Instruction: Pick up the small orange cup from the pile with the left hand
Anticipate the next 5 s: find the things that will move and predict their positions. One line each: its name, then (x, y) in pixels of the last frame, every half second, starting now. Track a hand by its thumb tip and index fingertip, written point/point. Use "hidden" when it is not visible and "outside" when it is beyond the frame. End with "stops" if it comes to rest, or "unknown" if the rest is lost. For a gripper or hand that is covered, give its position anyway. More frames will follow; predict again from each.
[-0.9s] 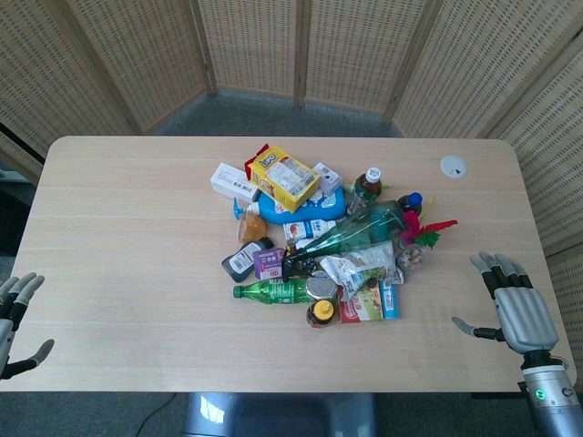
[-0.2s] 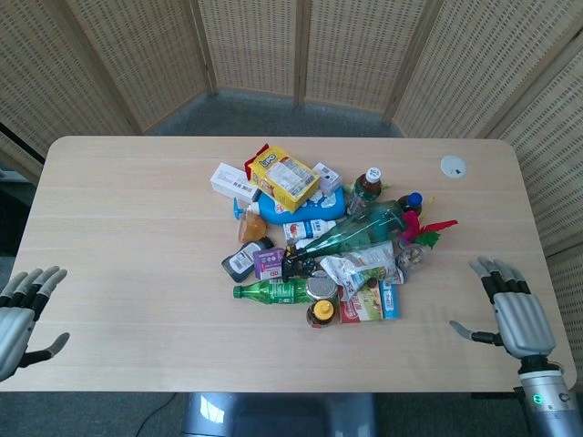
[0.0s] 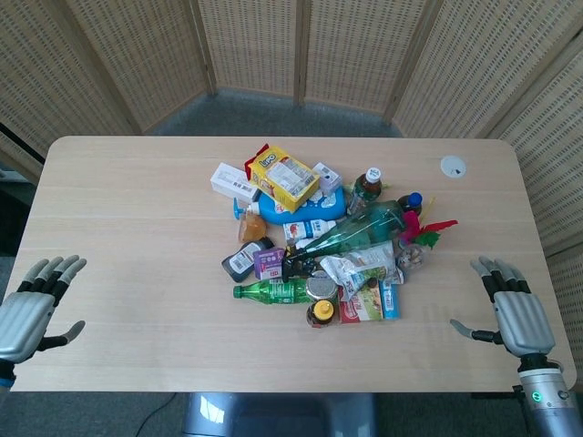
small orange cup: (251, 227) (251, 227) (251, 227) (252, 228) (230, 236) (223, 242) (221, 240) (223, 239) (222, 241) (212, 244) (187, 233)
left robot hand: (84, 322)/(86, 260) (148, 287)/(165, 234) (215, 262)/(235, 216) (246, 262)/(270, 217) (200, 277)/(222, 230) (160, 291)/(177, 240) (189, 281)/(206, 233) (212, 272)/(226, 225) (222, 265)/(232, 224) (215, 260)/(221, 229) (191, 247)/(198, 218)
right robot hand: (451, 320)/(471, 262) (471, 320)/(496, 262) (500, 323)/(534, 267) (515, 328)/(555, 272) (500, 322)/(536, 266) (494, 323)/(529, 266) (502, 327)/(539, 270) (507, 328)/(546, 272) (512, 327)/(553, 272) (516, 326)/(558, 270) (508, 325)/(548, 269)

